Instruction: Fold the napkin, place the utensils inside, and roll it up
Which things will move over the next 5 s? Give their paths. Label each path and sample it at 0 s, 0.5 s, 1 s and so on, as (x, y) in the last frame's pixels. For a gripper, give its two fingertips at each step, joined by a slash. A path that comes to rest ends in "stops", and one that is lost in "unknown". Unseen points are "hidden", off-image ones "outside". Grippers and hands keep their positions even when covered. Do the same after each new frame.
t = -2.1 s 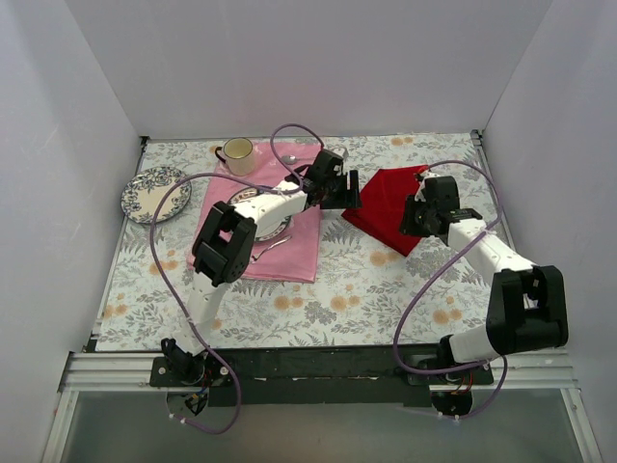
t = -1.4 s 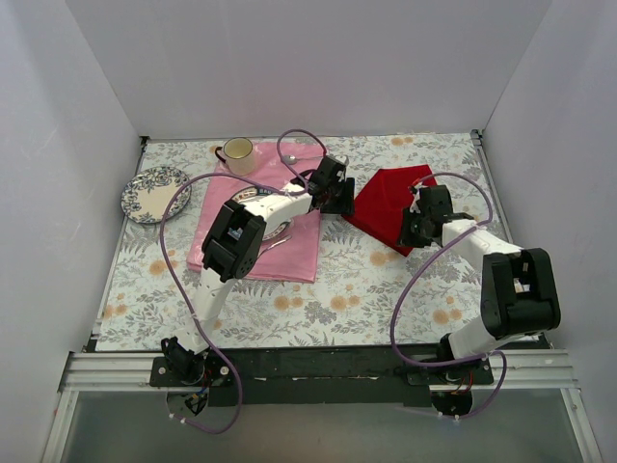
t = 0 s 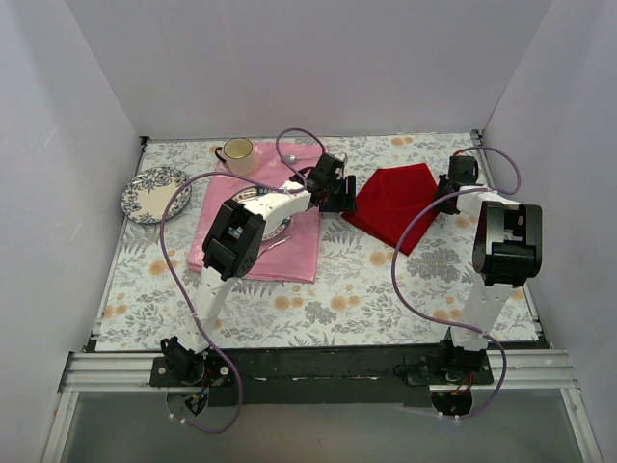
robot's left gripper: (339, 210)/(356, 210) (339, 210)/(356, 209) (335, 204)/(359, 198) (339, 231)/(357, 223) (343, 233)/(361, 225) (330, 226)/(350, 216) (307, 213)/(325, 197) (302, 216)/(320, 199) (303, 214)/(321, 193) (316, 227)/(331, 209) (328, 240)/(342, 223)
robot's right gripper: (437, 208)/(440, 208) (431, 200)/(437, 202) (402, 211)/(424, 208) (410, 237)/(416, 237) (404, 256)/(408, 256) (382, 237)/(399, 230) (376, 242)/(384, 232) (379, 241)/(385, 234) (382, 236)/(382, 236) (378, 237)/(378, 237) (377, 236)/(377, 236)

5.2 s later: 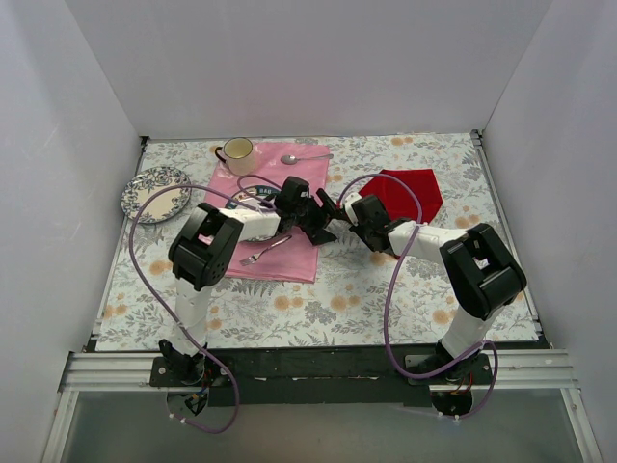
robot's left gripper: (336, 238)/(350, 220) (346, 234)/(358, 216) (354, 230)/(364, 216) (361, 230)/(370, 218) (366, 227)/(371, 220) stops
robot's right gripper: (377, 236)/(377, 236) (377, 234)/(377, 234) (376, 234)/(376, 234) (377, 235)/(377, 235) (378, 235)/(378, 235) (375, 236)/(378, 233) (370, 236)/(389, 221) (367, 239)/(384, 224) (369, 235)/(383, 225) (370, 239)/(389, 225) (377, 241)/(386, 233)

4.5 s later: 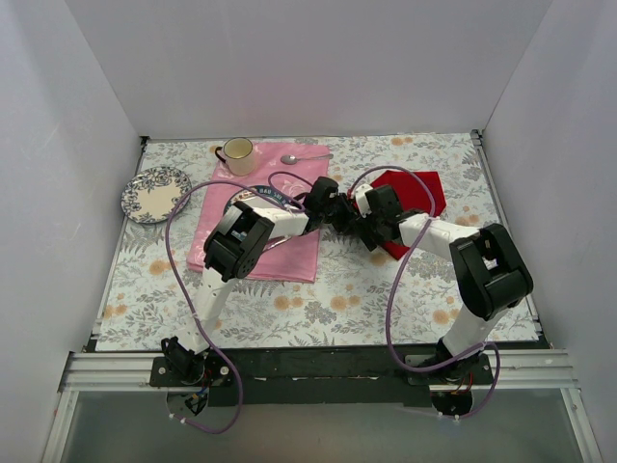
robot's left gripper: (367, 227)/(370, 224) (366, 227)/(369, 223) (365, 227)/(370, 222) (358, 223)/(369, 215) (346, 222)/(360, 212) (339, 231)/(355, 221) (355, 225)/(369, 212) (359, 222)/(363, 218) (359, 223)/(362, 220) stops
robot's right gripper: (371, 240)/(389, 226) (378, 241)/(386, 234) (382, 238)/(382, 238) (373, 238)/(373, 238) (375, 237)/(375, 237) (372, 234)/(372, 234) (371, 234)/(371, 234) (369, 236)/(370, 236) (357, 235)/(372, 228) (356, 233)/(372, 222) (366, 228)/(371, 225)

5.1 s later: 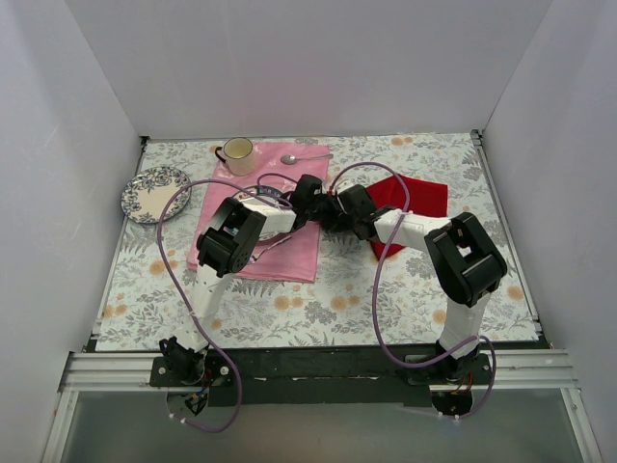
robot's left gripper: (358, 225)/(360, 222) (350, 221)/(358, 213) (344, 216)/(353, 210) (347, 219)/(355, 213) (353, 223)/(361, 217) (354, 226)/(361, 221) (334, 211)/(344, 202) (302, 212)/(312, 202) (302, 213)/(312, 204) (300, 214)/(313, 201) (290, 221)/(304, 207)
robot's right gripper: (367, 227)/(371, 225) (367, 224)/(367, 224) (366, 224)/(366, 224) (371, 223)/(372, 223) (372, 219)/(372, 219) (370, 220)/(375, 220) (361, 219)/(376, 212) (363, 226)/(368, 222) (365, 227)/(372, 222) (367, 224)/(372, 220) (362, 223)/(362, 223)

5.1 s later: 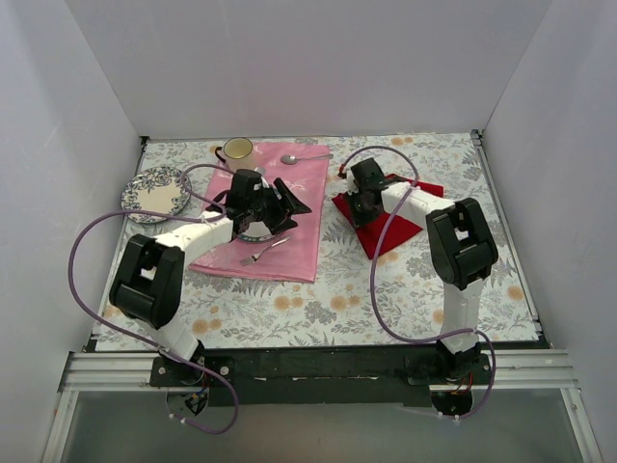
robot's left gripper: (297, 224)/(310, 210) (327, 224)/(338, 213) (349, 220)/(357, 210) (363, 211)/(366, 207) (367, 209)/(369, 205) stops
robot's right gripper: (356, 225)/(356, 225) (367, 216)/(367, 216) (370, 217)/(370, 217) (370, 216)/(370, 216) (370, 216)/(370, 216) (371, 215)/(371, 215) (370, 212)/(376, 213) (372, 220)/(388, 216) (385, 229)/(393, 227) (392, 229)/(398, 228) (396, 234)/(409, 230)

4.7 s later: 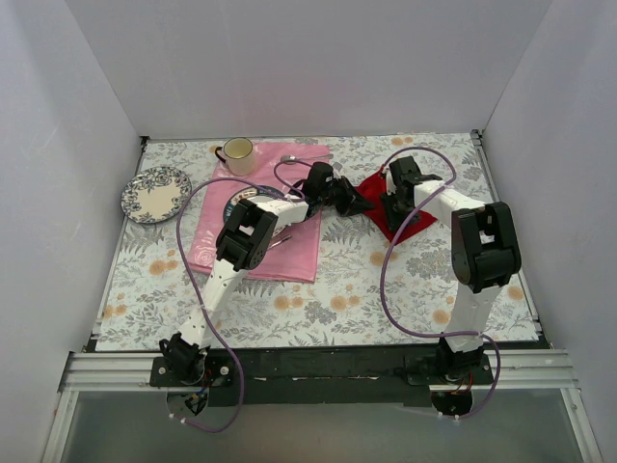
red napkin: (396, 205) (397, 203) (398, 202) (399, 204) (399, 204) (399, 204) (398, 204) (387, 208) (379, 213) stops
robot's left gripper: (371, 208)/(372, 206) (371, 208)/(372, 207) (371, 207)/(372, 206) (371, 207)/(372, 205) (371, 206)/(372, 205) (371, 206)/(372, 205) (371, 206)/(372, 204) (362, 199)/(369, 192) (338, 199)/(349, 191) (347, 212)/(348, 211) (347, 200)/(349, 200)
robot's right gripper: (393, 229)/(404, 226) (401, 239)/(413, 237) (398, 234)/(413, 229) (367, 211)/(376, 206) (371, 218)/(380, 213) (372, 224)/(382, 218) (375, 222)/(381, 220) (368, 223)/(370, 223) (356, 234)/(358, 233) stops

